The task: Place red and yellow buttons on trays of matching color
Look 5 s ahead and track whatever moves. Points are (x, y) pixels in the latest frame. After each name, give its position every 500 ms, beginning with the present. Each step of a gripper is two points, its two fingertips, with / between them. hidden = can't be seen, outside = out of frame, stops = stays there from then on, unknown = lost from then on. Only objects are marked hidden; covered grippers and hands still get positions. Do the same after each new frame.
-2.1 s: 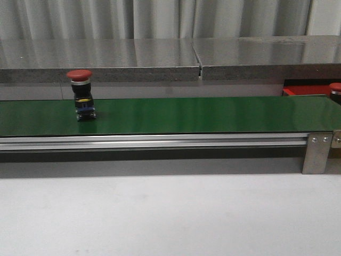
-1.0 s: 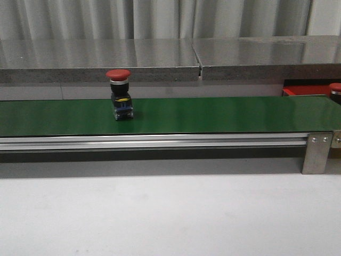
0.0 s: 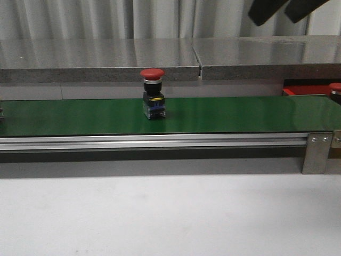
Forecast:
red push button: (153, 94) (171, 93) (188, 93) (194, 61) (274, 42) hidden hidden hidden hidden hidden hidden
yellow push button: (0, 107) (4, 100) (20, 100) (38, 99) (55, 99) (72, 99) (91, 99) (108, 98) (125, 98) (142, 97) (159, 97)
robot's right gripper: (264, 13)/(293, 11) (180, 62)/(207, 58) (180, 88)/(194, 84) (187, 51)/(202, 48) (295, 29)/(312, 27) outside outside outside outside outside (312, 30)/outside

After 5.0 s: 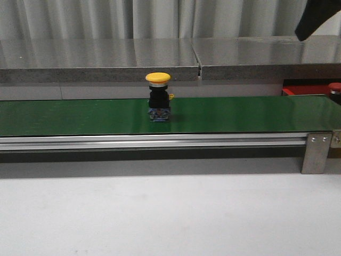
yellow push button: (159, 97) (177, 97) (194, 95) (209, 86) (224, 77) (314, 80) hidden hidden hidden hidden hidden
robot's right gripper: (312, 30)/outside (254, 43)/(276, 39) (214, 83)/(229, 72) (211, 81)/(219, 74) (225, 57)/(240, 54) (313, 50)/(334, 47) outside outside outside outside outside

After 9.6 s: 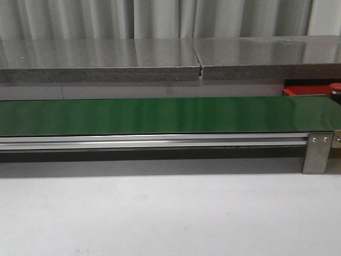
yellow push button: hidden hidden hidden hidden hidden hidden hidden (9, 93) (23, 93) (40, 92) (55, 92)

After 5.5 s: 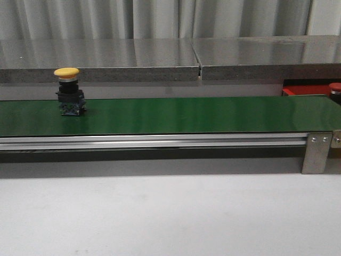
yellow push button: (70, 92) (86, 92) (101, 91) (118, 91) (133, 91) (148, 91) (165, 91) (180, 90) (195, 89) (202, 84) (265, 74)
red push button: hidden hidden hidden hidden hidden (1, 95) (11, 95) (26, 94) (43, 94) (58, 93) (75, 93)
robot's right gripper: outside outside outside outside outside outside outside (207, 37)/(239, 28) (188, 80)/(215, 70) (198, 72)/(215, 67) (223, 38)/(243, 34)

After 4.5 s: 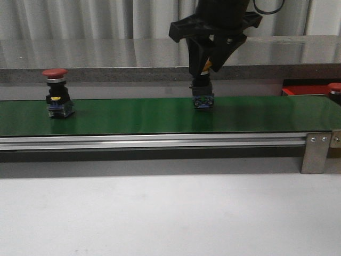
yellow push button: (202, 84) (265, 74) (328, 65) hidden hidden hidden hidden hidden hidden hidden hidden
red push button: (58, 93) (75, 93) (91, 93) (108, 93) (126, 92) (143, 92) (160, 92) (177, 92) (193, 91) (207, 86) (215, 73)
robot's right gripper: (198, 72)/(215, 67) (223, 38)/(243, 34) (339, 28)/outside outside outside outside outside outside (283, 36)/(315, 30) (224, 86)/(247, 76) (218, 87)/(231, 82)

